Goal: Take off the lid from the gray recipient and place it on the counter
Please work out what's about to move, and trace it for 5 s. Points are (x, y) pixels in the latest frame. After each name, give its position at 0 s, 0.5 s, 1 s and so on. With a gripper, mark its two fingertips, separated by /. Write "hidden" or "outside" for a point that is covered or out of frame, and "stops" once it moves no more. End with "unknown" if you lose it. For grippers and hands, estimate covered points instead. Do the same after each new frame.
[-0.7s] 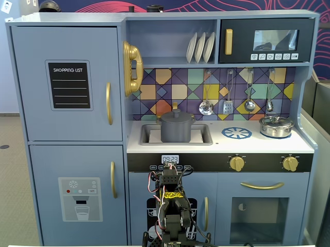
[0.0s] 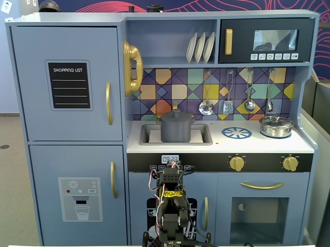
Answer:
gray pot lid: (176, 116) (176, 116) (176, 116) (176, 116) (176, 116) (176, 116) (181, 112) (196, 111) (214, 123) (232, 136) (234, 138)
black robot gripper: (171, 175)/(174, 175) (169, 146)/(174, 145) (168, 116)/(175, 116) (170, 115)/(178, 114) (172, 113)/(182, 112) (173, 111)/(181, 111) (179, 107)/(184, 107) (193, 106)/(199, 106) (211, 118)/(217, 119) (229, 131)/(235, 131) (230, 132)/(240, 131)

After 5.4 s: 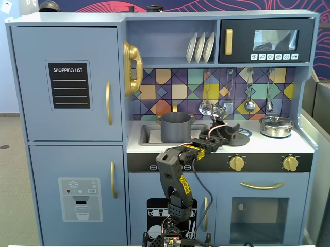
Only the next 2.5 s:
black robot gripper: (225, 128)/(239, 125) (194, 138)/(202, 138) (179, 153)/(184, 153) (169, 167)/(172, 167) (169, 177)/(172, 177) (169, 177)/(172, 177)

